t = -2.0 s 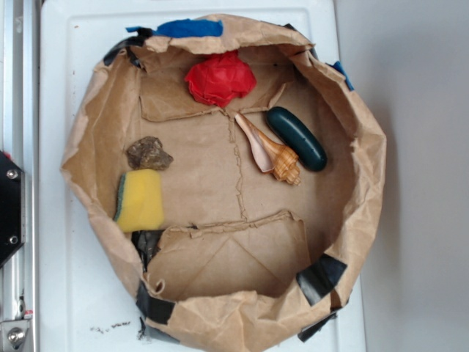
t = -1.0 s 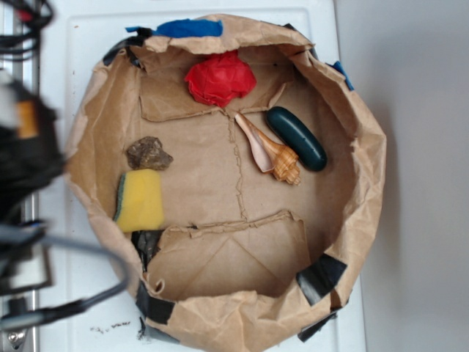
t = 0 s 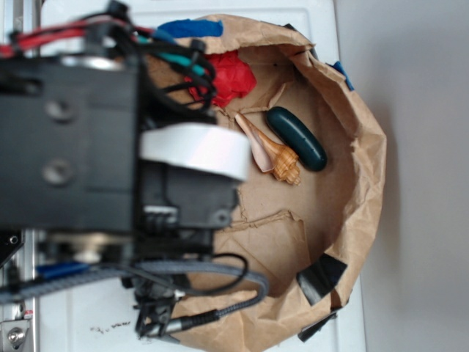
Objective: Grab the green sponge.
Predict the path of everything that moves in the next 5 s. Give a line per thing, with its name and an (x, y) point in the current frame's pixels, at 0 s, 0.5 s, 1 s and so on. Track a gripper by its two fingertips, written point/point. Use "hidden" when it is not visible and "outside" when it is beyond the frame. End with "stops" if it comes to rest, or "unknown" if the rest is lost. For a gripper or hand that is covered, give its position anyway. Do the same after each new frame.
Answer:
black robot gripper: (150, 180)/(150, 268) (154, 166)/(155, 252) (158, 152)/(159, 236) (162, 138)/(164, 220) (164, 144)/(166, 222) (167, 155)/(168, 230) (150, 160)/(152, 231) (132, 167)/(137, 239) (118, 172)/(133, 242) (107, 175)/(132, 244) (98, 178)/(124, 247)

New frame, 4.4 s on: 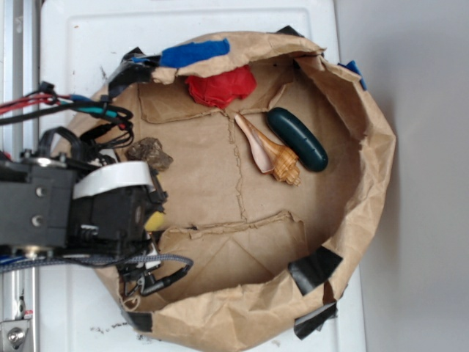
yellow and green sponge: (140, 201) (137, 203) (135, 206) (132, 209) (135, 208) hidden hidden (124, 202) (126, 201) hidden hidden
black robot gripper: (108, 175)/(133, 243) (100, 178)/(126, 246) (91, 181)/(118, 249) (82, 184)/(110, 252) (110, 180)/(130, 243) (122, 172)/(141, 231) (110, 167)/(130, 226) (104, 170)/(124, 230) (105, 168)/(123, 229) (125, 163)/(138, 227) (152, 172)/(166, 238)

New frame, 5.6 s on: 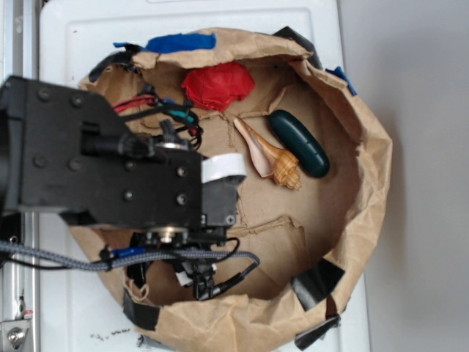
black robot gripper: (164, 177)/(174, 243) (167, 177)/(176, 242) (152, 176)/(161, 239) (135, 172)/(142, 235) (123, 167)/(128, 232) (122, 167)/(126, 232) (121, 167)/(126, 232) (119, 167)/(127, 231) (117, 168)/(127, 228) (116, 169)/(127, 224) (116, 170)/(127, 219)

